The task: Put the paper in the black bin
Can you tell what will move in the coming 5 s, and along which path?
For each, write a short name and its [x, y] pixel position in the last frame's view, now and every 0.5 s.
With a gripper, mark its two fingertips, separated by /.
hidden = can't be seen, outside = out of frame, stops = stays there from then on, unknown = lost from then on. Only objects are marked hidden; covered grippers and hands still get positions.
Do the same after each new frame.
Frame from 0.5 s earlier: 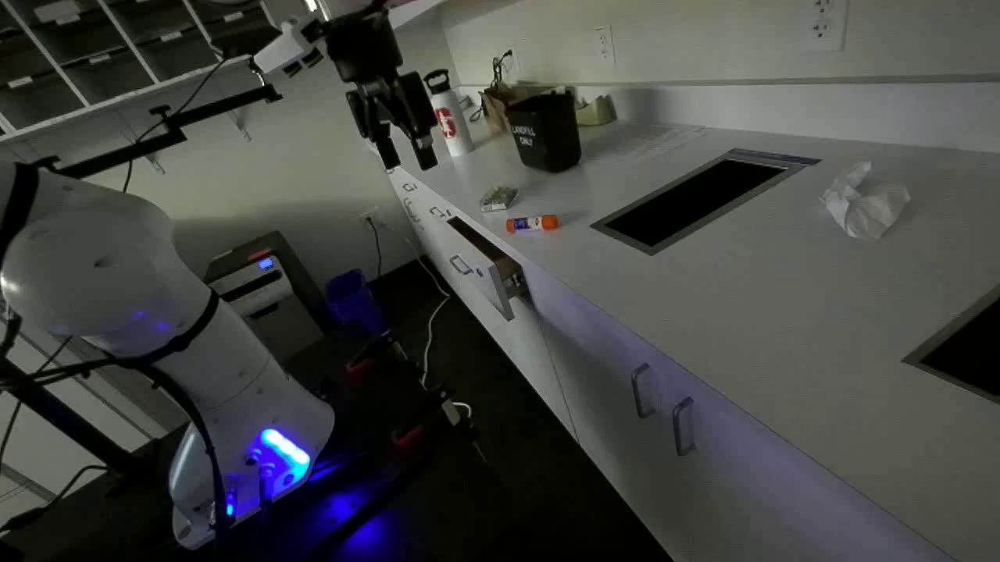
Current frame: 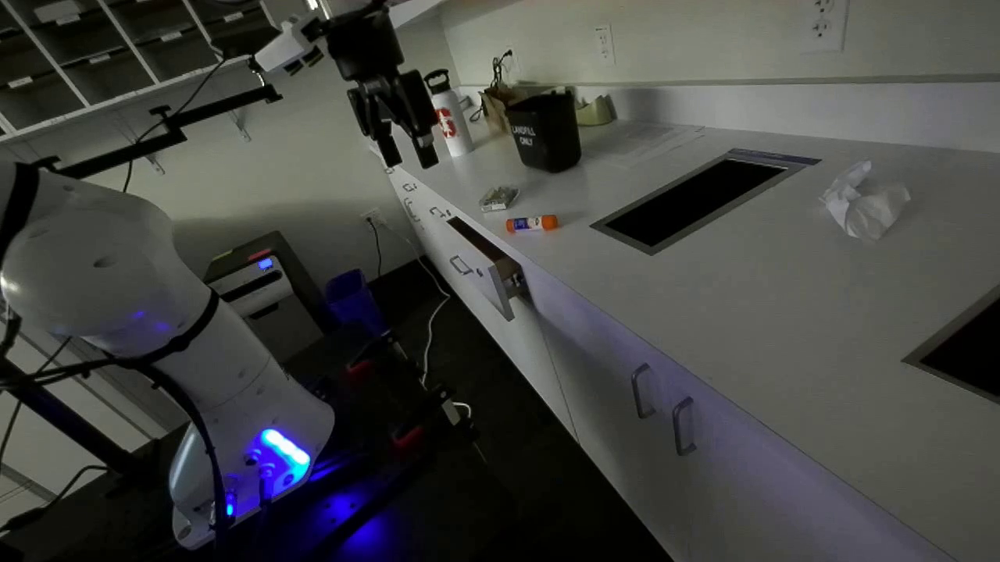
crumpled white paper: [864, 201] [864, 201] [864, 201] [864, 201] [864, 201] [864, 201] [863, 201] [861, 200] [863, 197] [867, 188] [845, 176]
gripper: [432, 165]/[398, 164] [526, 117]/[491, 118] [625, 104]/[583, 107] [624, 98]/[583, 100] [692, 110]/[653, 108] [783, 142]/[737, 141] [837, 163]/[783, 157] [871, 176]/[814, 166] [866, 196]/[834, 189] [861, 187]/[854, 186] [851, 172]/[846, 172]

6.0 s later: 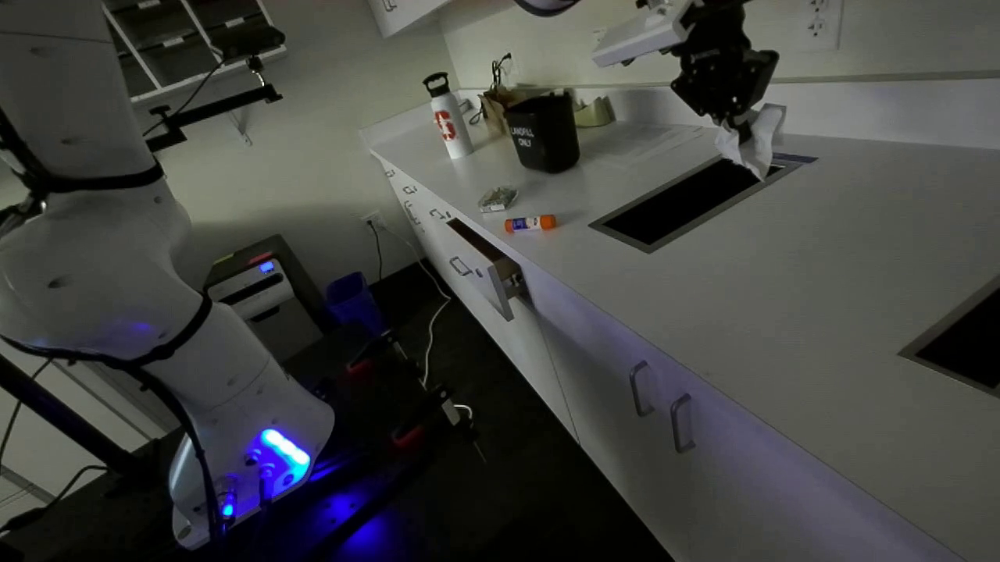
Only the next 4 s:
crumpled white paper: [752, 142] [715, 138] [650, 113] [561, 79] [505, 76] [512, 68] [528, 75] [542, 84] hidden
gripper: [742, 140]/[737, 140] [720, 144]/[715, 144] [638, 114]/[634, 115] [553, 82]/[549, 83] [499, 79]/[495, 80] [508, 70]/[504, 72] [528, 81]/[525, 82] [543, 89]/[540, 91] [547, 83]/[527, 90]

